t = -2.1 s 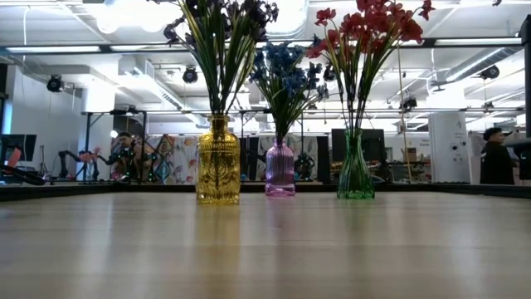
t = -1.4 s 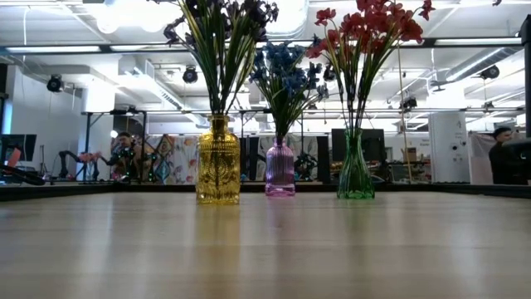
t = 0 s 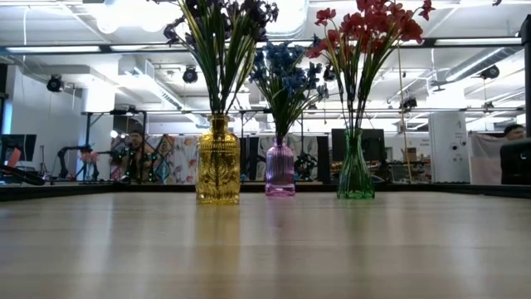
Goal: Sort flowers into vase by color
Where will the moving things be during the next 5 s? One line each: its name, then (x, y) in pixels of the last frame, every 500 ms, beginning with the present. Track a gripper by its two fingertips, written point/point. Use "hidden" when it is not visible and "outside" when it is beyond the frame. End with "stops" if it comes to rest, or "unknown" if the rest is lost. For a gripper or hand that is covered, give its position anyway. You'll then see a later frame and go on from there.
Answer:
red flower bunch: hidden (366, 3) (367, 4) (369, 5) (372, 5) (374, 6) (376, 7) (378, 7) (379, 7) (381, 7) hidden
robot's left gripper: outside outside outside outside outside outside outside (339, 20)/(360, 20) (325, 58)/(345, 58) (324, 102)/(344, 99) (372, 114)/(393, 115)

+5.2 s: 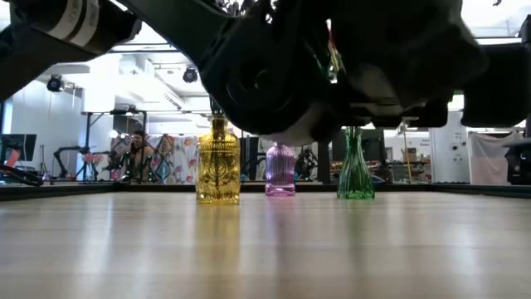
robot's left gripper: (377, 110)/(398, 110) (362, 132)/(379, 132) (360, 132)/(378, 134) (359, 129)/(380, 133) (357, 127)/(379, 132) (356, 126)/(379, 131) (353, 128)/(375, 133) (354, 128)/(377, 132) (353, 130)/(379, 135) (354, 132)/(385, 135) (357, 134)/(387, 137)

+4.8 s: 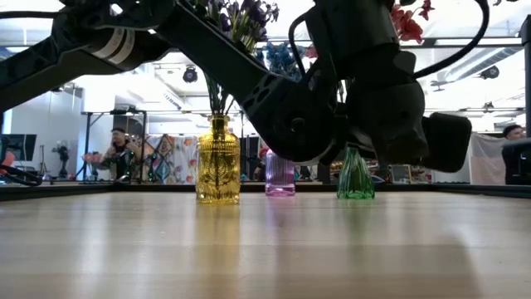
red flower bunch: hidden hidden hidden (368, 8) (367, 9) (365, 11) (359, 14) (354, 17) (351, 22) stops
robot's left gripper: (358, 132)/(387, 139) (372, 132)/(399, 134) (358, 138)/(380, 140) (354, 139)/(375, 141) (349, 141)/(368, 143) stops
robot's right gripper: outside outside/(341, 0) outside outside outside outside (341, 5)/(342, 6) (334, 23)/(335, 24) (334, 34)/(335, 34) stops

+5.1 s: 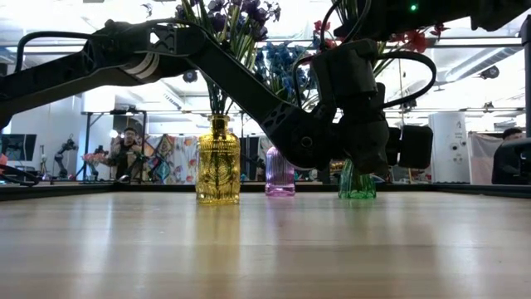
red flower bunch: (367, 69) (367, 70) (368, 71) (369, 72) (369, 74) (369, 74) (369, 74) (369, 77) (368, 79) stops
red flower bunch: (351, 24) (352, 26) (353, 27) (354, 29) (354, 33) (354, 33) (354, 35) (355, 39) (355, 43) (355, 39) (358, 37)
robot's left gripper: (352, 143)/(371, 145) (352, 143)/(371, 145) (352, 143)/(371, 145) (352, 143)/(371, 145) (352, 143)/(372, 145) (355, 140)/(376, 142) (353, 124)/(374, 127) (347, 87)/(369, 89) (350, 69)/(374, 69) (349, 50)/(374, 48) (353, 43)/(378, 42)
robot's right gripper: (334, 34)/(335, 34) (335, 38)/(336, 38) (336, 40)/(337, 40) (337, 38)/(338, 38) (338, 44)/(339, 44) (340, 47)/(340, 47) (340, 51)/(341, 51) (340, 59)/(341, 59) (342, 69)/(342, 69) (340, 65)/(341, 66) (340, 68)/(343, 69)

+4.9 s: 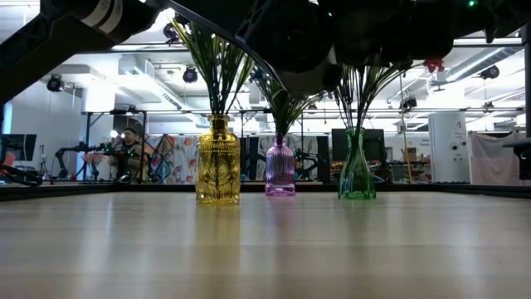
red flower bunch: (357, 37) (362, 34) (367, 32) (368, 33) (362, 56) (362, 59) (362, 63) stops
robot's left gripper: (352, 45)/(377, 44) (359, 37)/(385, 36) (352, 27)/(373, 31) outside outside outside outside outside outside outside outside
robot's right gripper: (340, 68)/(343, 69) (340, 67)/(345, 69) (345, 58)/(348, 60) (344, 57)/(345, 58) (345, 68)/(345, 69) (346, 73)/(346, 73) (346, 76)/(347, 76) (349, 83)/(350, 83) (346, 79)/(351, 80) (346, 80)/(354, 83) (345, 74)/(354, 78)

